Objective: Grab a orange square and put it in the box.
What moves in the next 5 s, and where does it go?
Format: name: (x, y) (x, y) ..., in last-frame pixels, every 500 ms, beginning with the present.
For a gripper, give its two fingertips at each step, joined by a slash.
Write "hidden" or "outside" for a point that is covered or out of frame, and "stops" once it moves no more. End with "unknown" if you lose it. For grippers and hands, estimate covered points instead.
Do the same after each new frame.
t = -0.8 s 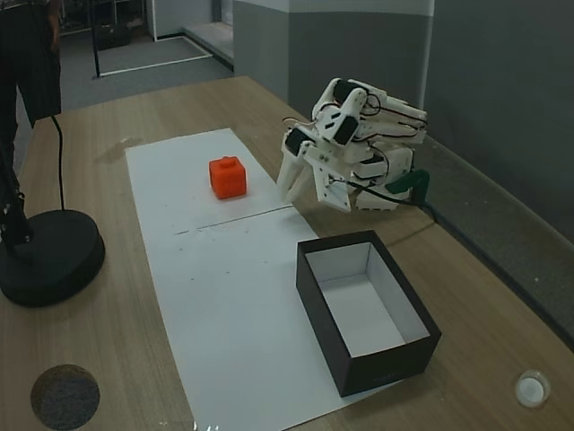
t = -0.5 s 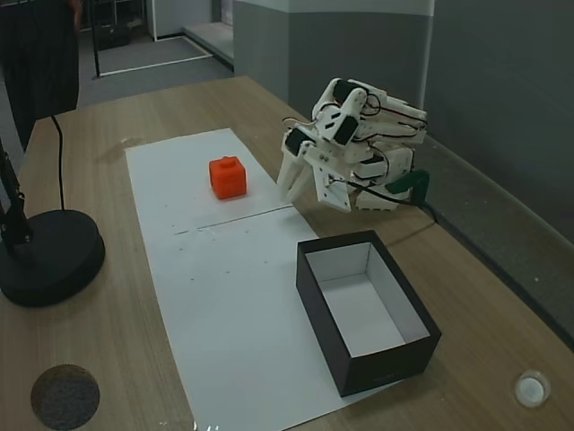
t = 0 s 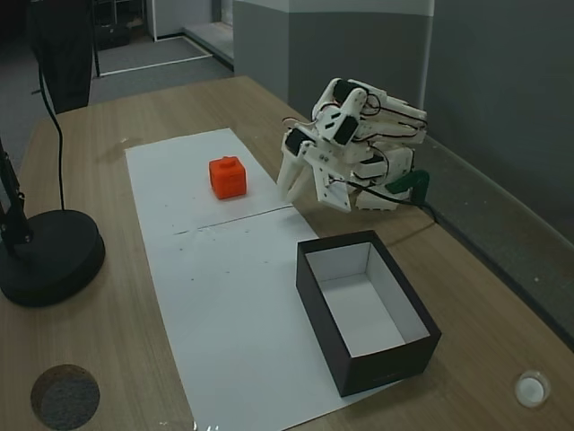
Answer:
orange cube: (228, 178) (228, 178) (228, 178) (228, 178) (228, 178) (228, 178) (228, 178) (234, 177) (213, 139) (270, 187) (327, 235)
white robot gripper: (281, 198)/(288, 202) (281, 198)/(288, 202) (267, 179)/(278, 190) (232, 133)/(255, 160) (209, 119)/(253, 147) (197, 136)/(249, 154) (199, 169)/(245, 172) (218, 181)/(246, 180) (197, 145)/(225, 142) (262, 198)/(279, 188) (326, 250)/(332, 234)

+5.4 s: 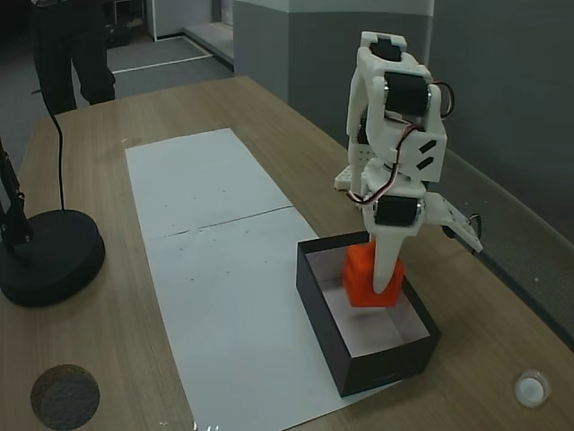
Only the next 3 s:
orange cube: (372, 274) (359, 296) (352, 309) stops
white robot gripper: (378, 292)/(375, 270) (328, 233)/(331, 221) (269, 129)/(272, 129) (253, 26)/(251, 34) (294, 42)/(294, 49) (271, 107)/(273, 113) (273, 179)/(278, 183)

